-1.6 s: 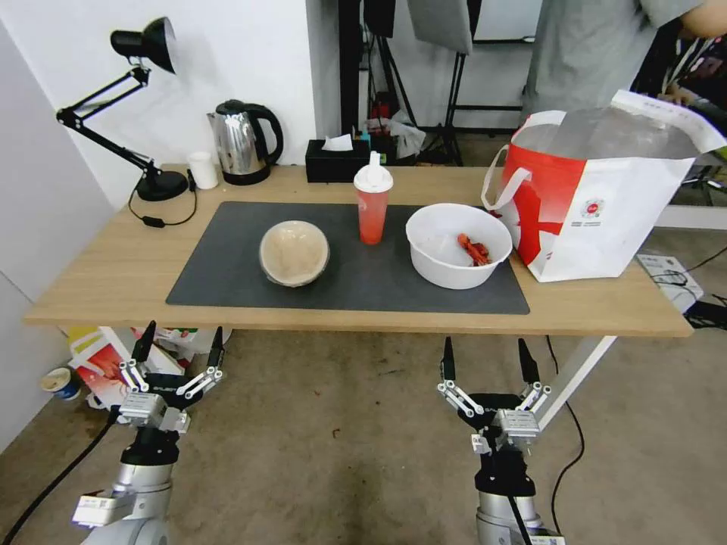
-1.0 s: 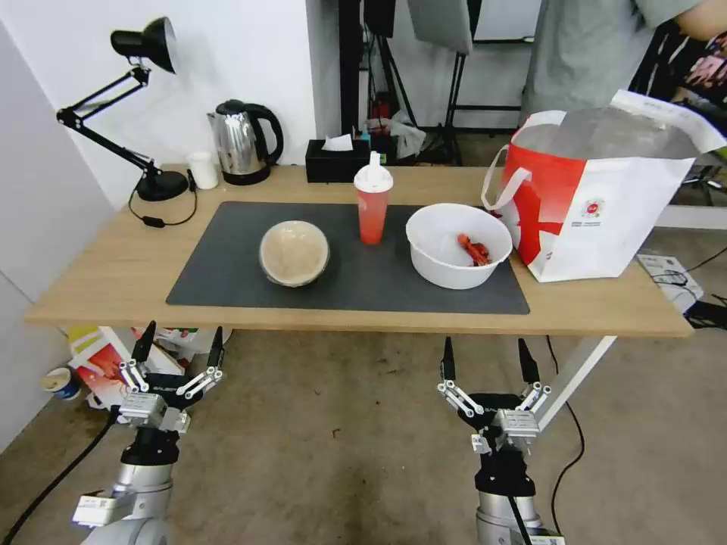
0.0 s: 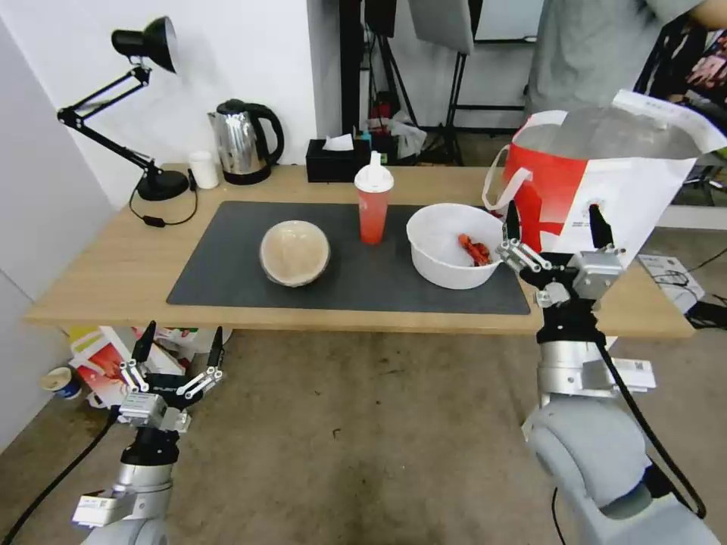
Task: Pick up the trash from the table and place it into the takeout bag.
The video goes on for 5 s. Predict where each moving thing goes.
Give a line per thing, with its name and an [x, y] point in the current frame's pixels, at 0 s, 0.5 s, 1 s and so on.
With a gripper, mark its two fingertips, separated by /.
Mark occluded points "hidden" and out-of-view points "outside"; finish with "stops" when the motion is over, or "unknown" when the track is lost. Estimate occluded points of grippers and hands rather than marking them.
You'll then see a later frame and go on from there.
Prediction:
robot's right gripper: [590, 208]/[512, 204] [624, 167]/[542, 165] [609, 147]/[528, 154] [481, 185]/[424, 225] [432, 260]/[392, 302] [426, 272]/[390, 313] [427, 267]/[394, 301] [434, 204]/[398, 231] [450, 153]/[411, 172] [431, 199]/[395, 218] [423, 212]/[388, 232]

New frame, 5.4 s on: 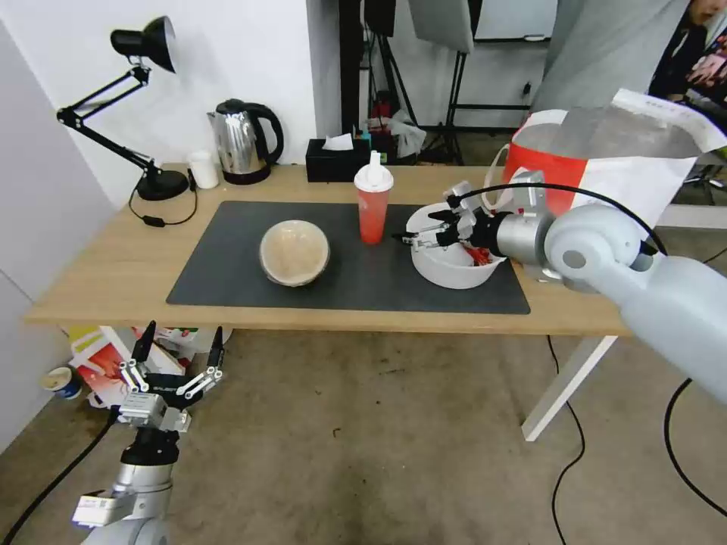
white plastic bowl with red scraps: [458, 245] [458, 245] [458, 245] [458, 245] [458, 245] [458, 245] [455, 241] [452, 236] [450, 231] [452, 228] [453, 225]
robot's right gripper: [428, 215]/[393, 234] [426, 214]/[391, 232] [415, 224]/[380, 242] [422, 223]/[387, 242] [430, 222]/[395, 240] [433, 231]/[399, 249] [430, 232]/[396, 249] [426, 245]/[392, 262] [421, 251]/[398, 262] [413, 241]/[408, 243] [413, 230]/[413, 230]

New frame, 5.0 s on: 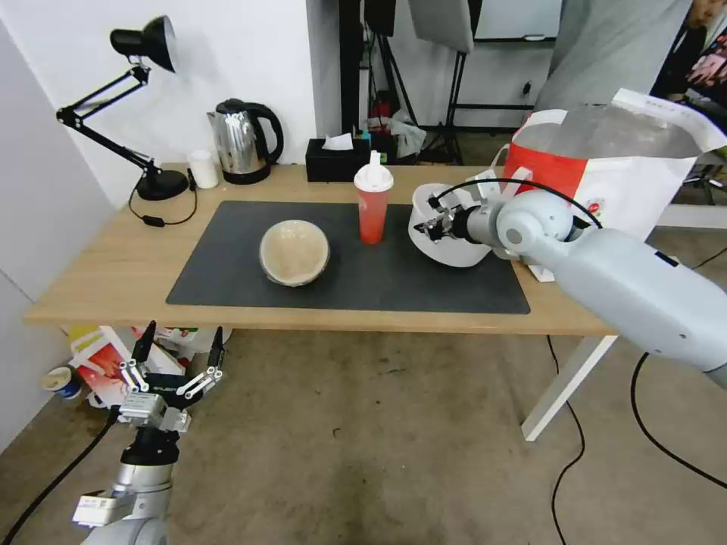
white plastic bowl with red scraps: [453, 225] [450, 208] [431, 188] [422, 161] [421, 135] [452, 120] [487, 96] [524, 70] [558, 86] [591, 91] [596, 109]
red cup with white lid: [373, 201] [373, 201] [368, 200] [341, 204] [319, 207] stops
robot's right gripper: [413, 230]/[413, 230] [415, 214]/[415, 214] [393, 196]/[393, 196] [372, 168]/[372, 168] [383, 148]/[383, 148] [412, 131]/[411, 131] [439, 97]/[439, 97] [479, 75]/[479, 75] [514, 91]/[513, 91] [545, 98]/[545, 98] [558, 103]/[558, 104]

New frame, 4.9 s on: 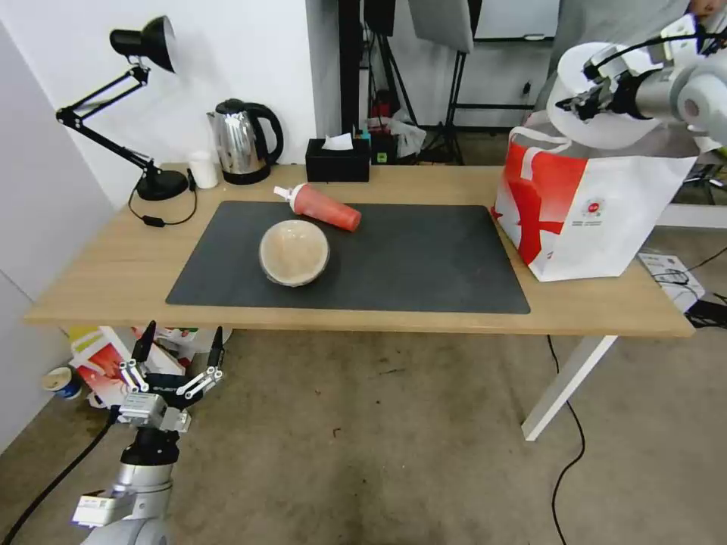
white plastic bowl with red scraps: [604, 95] [561, 162] hidden hidden hidden hidden hidden hidden hidden hidden hidden
robot's right gripper: [559, 102]/[559, 102] [564, 98]/[545, 109] [557, 76]/[513, 102] [495, 47]/[447, 69] [431, 75]/[383, 87] [391, 142]/[348, 157] [384, 163]/[346, 177] [377, 152]/[341, 166] [364, 163]/[330, 178] [356, 175]/[323, 191] [361, 168]/[329, 185]

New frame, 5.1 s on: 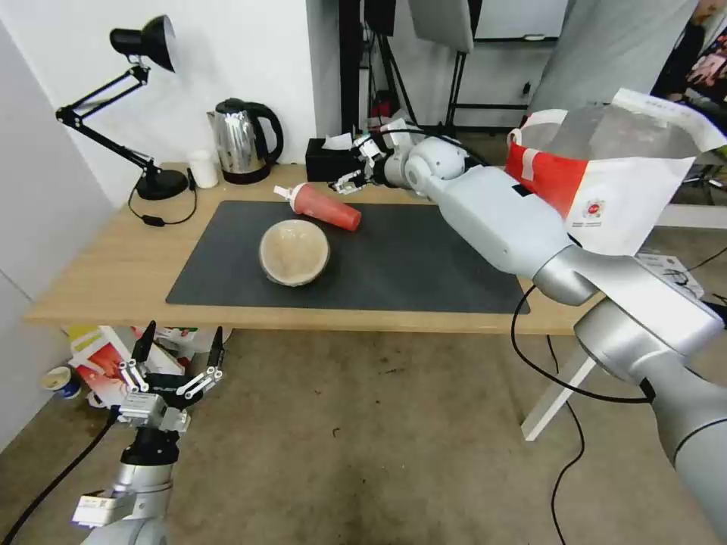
red cup with white lid: [321, 207] [321, 207] [321, 207] [321, 207] [321, 207] [321, 207] [321, 207] [322, 205] [325, 201] [327, 198] [336, 182]
robot's right gripper: [361, 168]/[329, 185] [365, 176]/[335, 193] [364, 181]/[333, 198] [353, 186]/[323, 204] [356, 194]/[328, 212] [358, 199]/[330, 218] [357, 205]/[332, 223] [352, 215]/[335, 227] [353, 218]/[338, 227] [356, 214]/[341, 223] [362, 203]/[347, 211]

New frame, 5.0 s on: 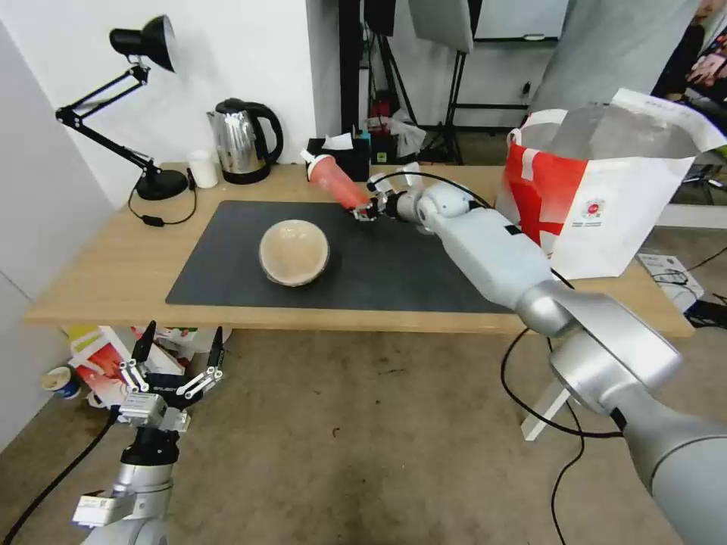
red cup with white lid: [336, 182] [342, 157] [345, 129] [365, 111] [420, 80] [471, 46] [521, 23] [570, 30] [573, 51] [573, 89] [572, 136]
robot's right gripper: [362, 203]/[347, 211] [368, 190]/[352, 198] [360, 169]/[342, 178] [387, 156]/[368, 165] [444, 128]/[423, 136] [491, 95]/[468, 104] [546, 64]/[520, 72] [587, 80]/[561, 87] [593, 103]/[568, 109] [596, 105]/[570, 110] [602, 102]/[570, 108]

